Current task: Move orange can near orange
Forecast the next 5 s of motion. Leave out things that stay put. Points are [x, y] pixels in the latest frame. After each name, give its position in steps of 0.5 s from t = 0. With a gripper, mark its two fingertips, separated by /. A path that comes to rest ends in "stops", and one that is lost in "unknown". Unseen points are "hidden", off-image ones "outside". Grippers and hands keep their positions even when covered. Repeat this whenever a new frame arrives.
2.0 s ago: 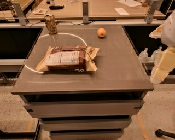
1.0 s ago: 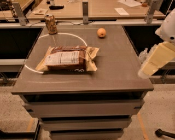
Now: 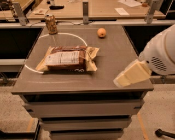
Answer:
robot gripper with yellow fingers: [116, 84]/[153, 45] [107, 75]/[147, 43] [105, 65]/[150, 40] [103, 59]/[151, 37] [102, 53]/[152, 34] [94, 50]/[146, 32] [82, 48]/[135, 32] stops

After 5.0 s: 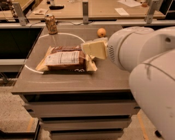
robot gripper with yellow fingers: [82, 47]/[135, 31] [76, 48]/[130, 35] [60, 48]/[116, 42] [35, 51]/[94, 42] [20, 54]/[81, 43] [20, 54]/[81, 42] [19, 52]/[77, 39] [28, 49]/[82, 37] [43, 50]/[90, 37] [61, 40]/[102, 33] [64, 33]/[104, 29]

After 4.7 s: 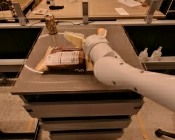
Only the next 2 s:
robot gripper with yellow fingers: [65, 34]/[105, 31] [63, 32]/[103, 28] [48, 26]/[89, 23] [26, 20]/[70, 16] [4, 13]/[50, 10]

